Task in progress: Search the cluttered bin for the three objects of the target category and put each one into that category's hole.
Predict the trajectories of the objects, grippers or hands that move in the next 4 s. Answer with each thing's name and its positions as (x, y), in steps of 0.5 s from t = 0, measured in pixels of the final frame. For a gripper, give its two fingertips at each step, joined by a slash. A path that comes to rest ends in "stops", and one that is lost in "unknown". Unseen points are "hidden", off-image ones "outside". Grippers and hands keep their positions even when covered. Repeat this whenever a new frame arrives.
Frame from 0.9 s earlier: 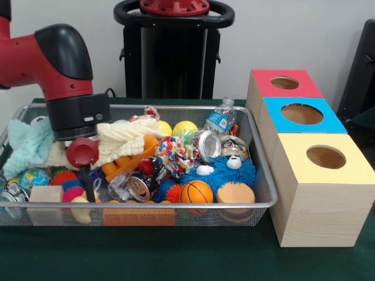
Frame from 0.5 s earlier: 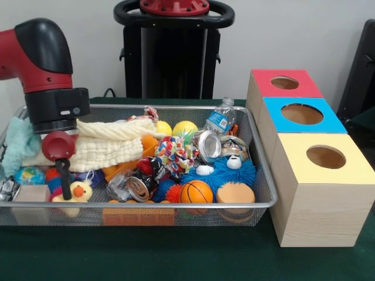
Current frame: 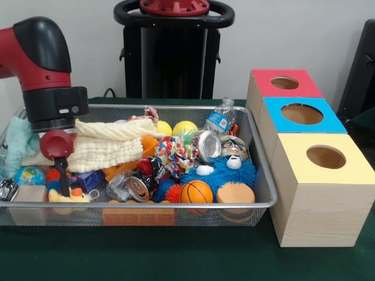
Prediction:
yellow plush duck: (69, 200) (64, 198) (69, 177) (67, 143) (83, 138) (147, 127) (201, 103) (217, 72) (246, 49)
mint green towel: (28, 143) (28, 143) (30, 139) (33, 136) stops
multicolored spiky rubber toy: (61, 188) (63, 190) (62, 192) (66, 195) stops
gripper: (67, 196)/(67, 194) (61, 193)/(61, 193) (65, 179)/(65, 179) (66, 138)/(66, 138) (72, 127)/(72, 127) (130, 121)/(130, 121) (194, 99)/(194, 99) (214, 72)/(214, 72) (231, 44)/(231, 44)

